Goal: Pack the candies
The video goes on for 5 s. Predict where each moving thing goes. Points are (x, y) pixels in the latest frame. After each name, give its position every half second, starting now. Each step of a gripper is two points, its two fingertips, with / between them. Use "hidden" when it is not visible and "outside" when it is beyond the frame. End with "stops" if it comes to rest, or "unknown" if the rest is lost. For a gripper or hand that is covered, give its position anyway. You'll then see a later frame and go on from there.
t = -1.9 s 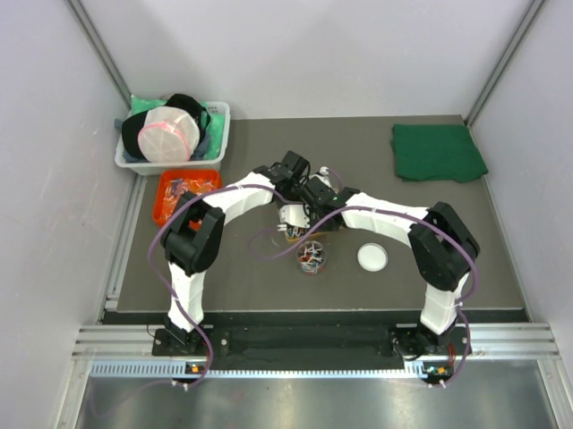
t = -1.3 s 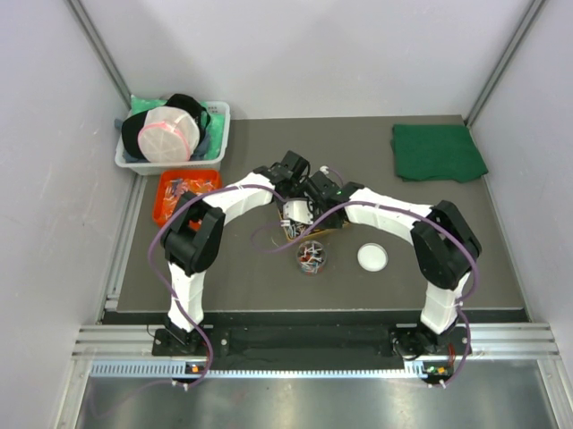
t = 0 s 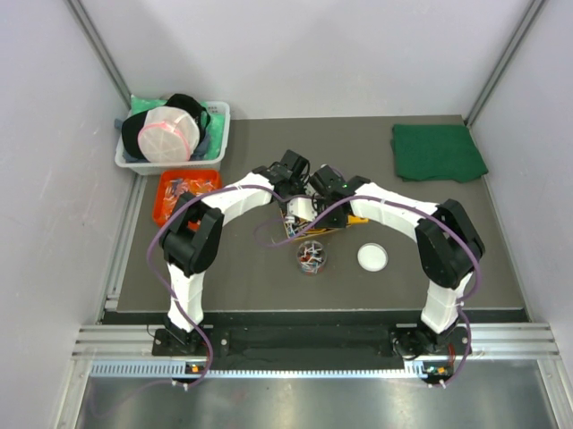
yellow plastic scoop: (328, 222) (328, 220) (327, 220) (327, 220) (327, 221) (327, 222) hidden hidden (333, 218) (336, 215) (339, 211)
robot's left gripper: (292, 205)/(292, 205) (292, 203)/(292, 203) (292, 203)/(292, 203) (292, 205)/(292, 205) (292, 207)/(292, 207) (292, 207)/(292, 207) (293, 207)/(293, 207) (297, 203)/(297, 204) (300, 201)/(301, 207) (299, 190)/(306, 206) (295, 178)/(307, 194)
robot's right gripper: (336, 224)/(335, 218) (340, 220)/(339, 214) (339, 219)/(339, 213) (339, 219)/(339, 213) (337, 222)/(336, 216) (334, 225)/(333, 219) (336, 224)/(335, 218) (339, 221)/(338, 215) (342, 221)/(341, 215) (345, 215)/(345, 209) (348, 207)/(349, 201)

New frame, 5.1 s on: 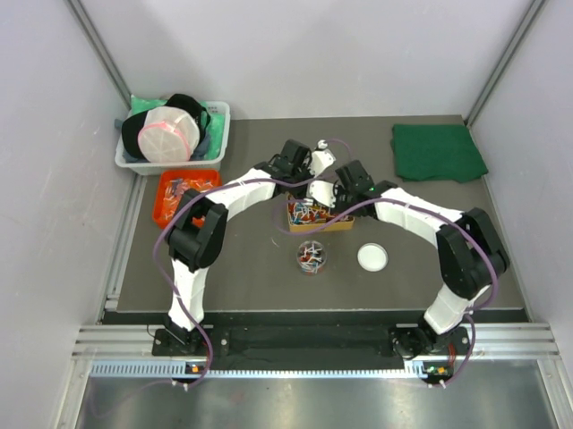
yellow plastic scoop: (340, 210) (342, 211) (344, 213) (348, 214) (354, 215) (361, 216) (364, 223) (355, 240) (348, 247) (347, 242) (348, 236)
robot's left gripper: (295, 178)/(307, 193) (295, 182)/(306, 197) (297, 185)/(307, 200) (296, 188)/(308, 204) (296, 189)/(308, 205) (297, 188)/(310, 206) (297, 176)/(313, 193) (244, 155)/(268, 165) (233, 175)/(257, 183) (228, 181)/(253, 190) (226, 182)/(251, 191)
robot's right gripper: (348, 207)/(349, 201) (349, 209)/(350, 203) (351, 215)/(351, 209) (352, 218)/(353, 212) (357, 219)/(358, 213) (369, 224)/(370, 218) (372, 228)/(373, 222) (362, 242)/(362, 235) (364, 246)/(363, 239) (361, 239)/(359, 233) (362, 233)/(359, 226)

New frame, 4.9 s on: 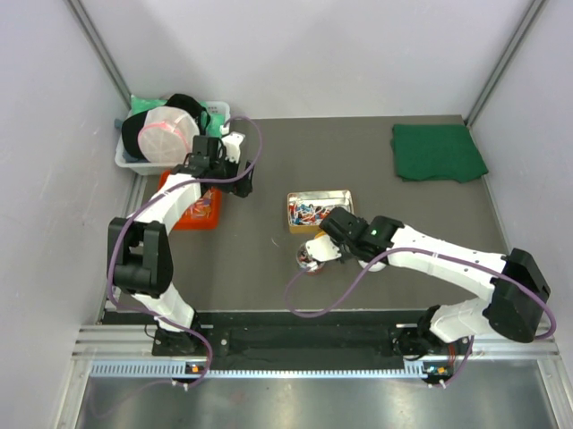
yellow plastic scoop: (347, 238) (350, 227) (348, 208) (358, 201) (372, 200) (384, 198) (382, 198) (377, 196) (368, 208) (355, 210) (350, 212)
robot's left gripper: (226, 181)/(251, 189) (226, 182)/(251, 191) (233, 194)/(256, 203) (253, 203)/(273, 216) (263, 202)/(282, 218) (265, 205)/(284, 222) (265, 205)/(284, 222) (264, 204)/(284, 221) (281, 179)/(295, 193) (303, 197)/(314, 210) (308, 198)/(315, 206)
robot's right gripper: (362, 234)/(359, 227) (360, 226)/(357, 220) (360, 201)/(360, 195) (368, 182)/(370, 176) (384, 198)/(389, 194) (387, 204)/(391, 200) (385, 204)/(390, 200) (381, 202)/(386, 198) (369, 219)/(372, 213) (356, 219)/(358, 213) (347, 223)/(349, 216)

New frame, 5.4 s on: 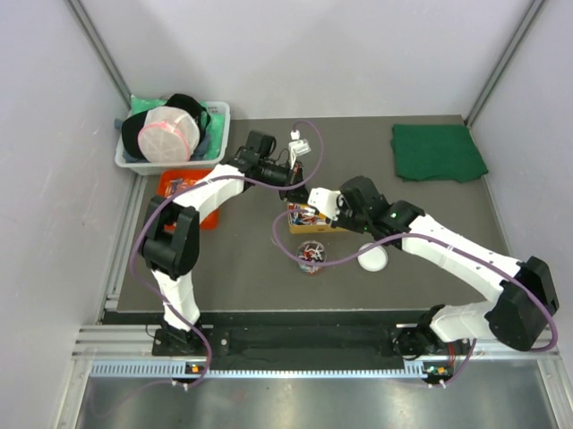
yellow plastic scoop: (346, 214) (343, 218) (346, 219) (347, 215) (360, 215) (368, 213) (373, 220) (373, 221) (369, 217) (364, 210) (361, 205)
robot's left gripper: (316, 203)/(316, 203) (317, 210)/(317, 210) (315, 213)/(315, 213) (299, 195)/(304, 201) (280, 175)/(294, 183) (300, 173)/(306, 183) (300, 176)/(304, 187) (303, 184)/(304, 193) (303, 195)/(304, 201) stops
robot's right gripper: (347, 217)/(349, 211) (346, 221)/(349, 214) (342, 224)/(345, 218) (347, 221)/(349, 214) (362, 215)/(365, 208) (373, 218)/(375, 211) (376, 224)/(378, 217) (376, 224)/(377, 217) (373, 222)/(374, 215) (368, 218)/(369, 211) (368, 204)/(367, 197)

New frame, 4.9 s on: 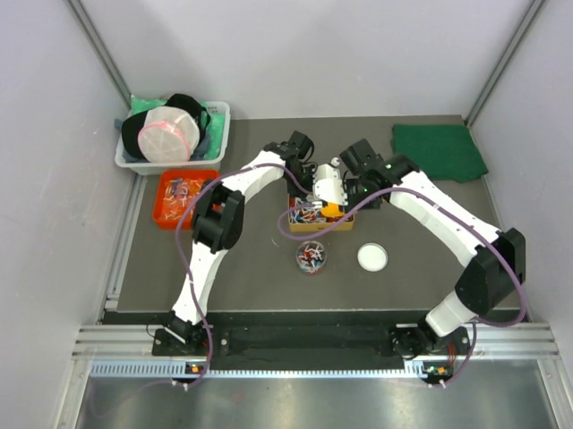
yellow plastic scoop: (360, 205) (370, 207) (371, 220) (360, 209) hidden hidden (353, 202) (349, 204) (345, 205) hidden hidden
robot's right gripper: (367, 204)/(366, 197) (376, 205)/(375, 198) (383, 218)/(382, 211) (380, 209)/(380, 202) (372, 200)/(371, 194) (369, 204)/(368, 198) (371, 199)/(368, 193) (359, 203)/(357, 197) (355, 207)/(352, 201) (348, 210)/(345, 205) (343, 219)/(341, 213)

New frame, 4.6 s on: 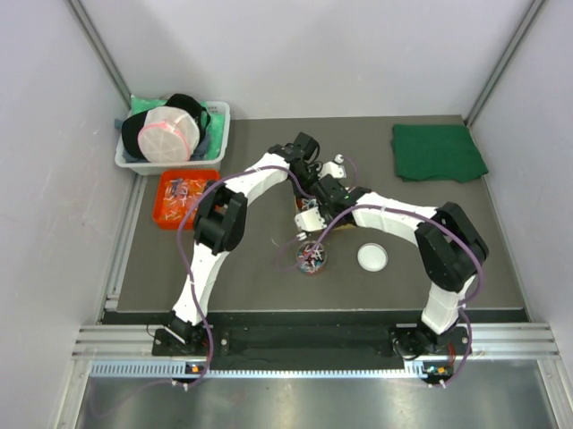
yellow plastic scoop: hidden hidden hidden (337, 219) (338, 218) (341, 217) (343, 215) (352, 215) (358, 220) (363, 224) (365, 228)
robot's left gripper: (311, 199)/(311, 199) (310, 202)/(310, 202) (310, 203)/(310, 203) (311, 203)/(311, 203) (311, 207)/(311, 207) (312, 207)/(312, 207) (312, 207)/(312, 207) (312, 208)/(312, 208) (315, 209)/(315, 209) (317, 199)/(318, 207) (318, 184)/(322, 203)
robot's right gripper: (345, 213)/(343, 207) (343, 222)/(341, 216) (342, 223)/(342, 217) (343, 223)/(343, 217) (346, 219)/(346, 213) (348, 222)/(347, 216) (352, 218)/(352, 212) (362, 218)/(361, 212) (368, 223)/(367, 217) (371, 228)/(371, 222) (374, 230)/(373, 223)

